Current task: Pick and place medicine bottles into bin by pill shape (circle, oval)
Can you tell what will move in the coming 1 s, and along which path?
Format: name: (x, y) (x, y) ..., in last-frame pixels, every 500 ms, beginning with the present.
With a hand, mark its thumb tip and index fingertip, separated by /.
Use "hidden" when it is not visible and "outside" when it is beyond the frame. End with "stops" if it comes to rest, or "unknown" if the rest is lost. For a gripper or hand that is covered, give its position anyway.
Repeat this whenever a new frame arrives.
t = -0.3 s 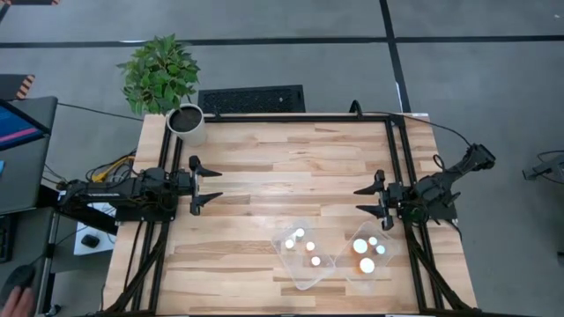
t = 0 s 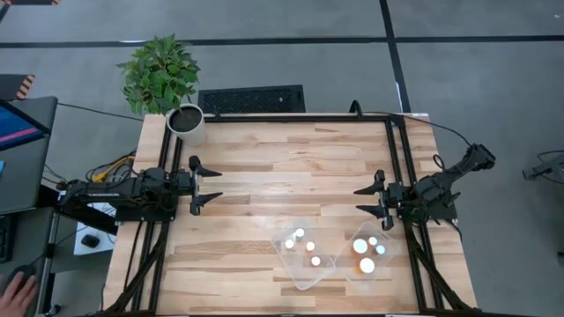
human hand: (1, 294)/(21, 272) (10, 275)/(31, 272) (9, 277)/(27, 274)

